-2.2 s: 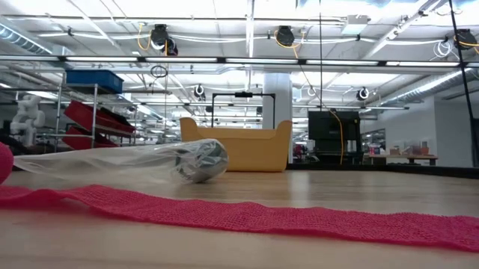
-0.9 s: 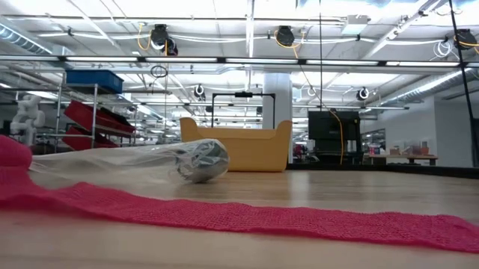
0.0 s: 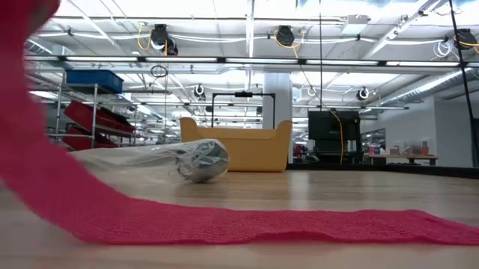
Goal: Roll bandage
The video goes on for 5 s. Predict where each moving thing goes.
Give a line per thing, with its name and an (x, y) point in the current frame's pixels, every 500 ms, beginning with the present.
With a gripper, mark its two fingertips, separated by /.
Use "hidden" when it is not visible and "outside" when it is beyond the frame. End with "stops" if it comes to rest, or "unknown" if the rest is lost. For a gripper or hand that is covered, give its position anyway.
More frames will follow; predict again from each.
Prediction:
red bandage: (112, 194) (183, 127) (109, 97) hidden hidden (387, 95) (425, 100) (397, 97) (376, 78) (263, 49) (161, 61)

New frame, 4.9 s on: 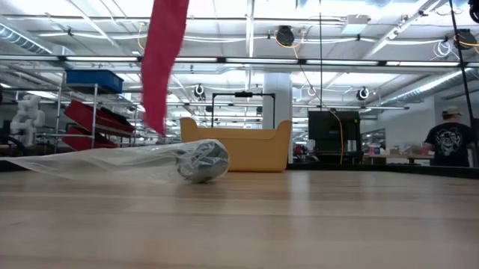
red bandage: (162, 58) (159, 73) (174, 73) (171, 74) (170, 75) (177, 74) (189, 73) (201, 72) (210, 71) (303, 98) (319, 111)

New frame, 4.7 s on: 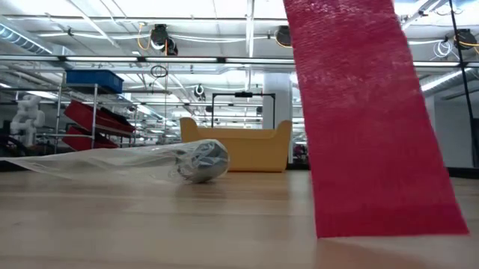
red bandage: (364, 116) (289, 108) (289, 106) (300, 105) (310, 105) (301, 105) stops

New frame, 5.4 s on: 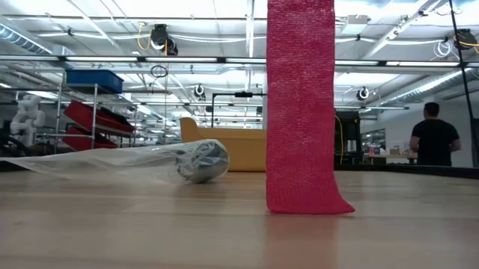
red bandage: (301, 105) (300, 105) (299, 105) (299, 106) (301, 105) (303, 104) (306, 95) (316, 64) hidden hidden hidden

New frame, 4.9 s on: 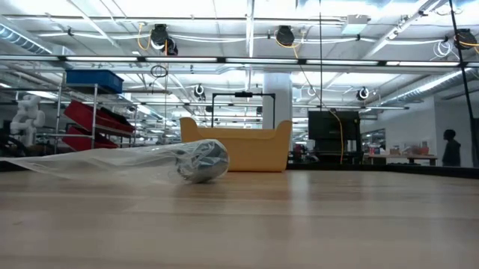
red bandage: hidden (302, 97) (282, 112) (192, 99) (212, 87) (228, 78) (229, 77) (229, 77) (226, 76) (221, 75) (216, 75)
right gripper: outside outside outside outside outside (324, 49)/(332, 57) (282, 67)/(309, 94) (239, 86)/(287, 130) (212, 95)/(266, 142) (196, 97)/(244, 138) (179, 99)/(223, 134)

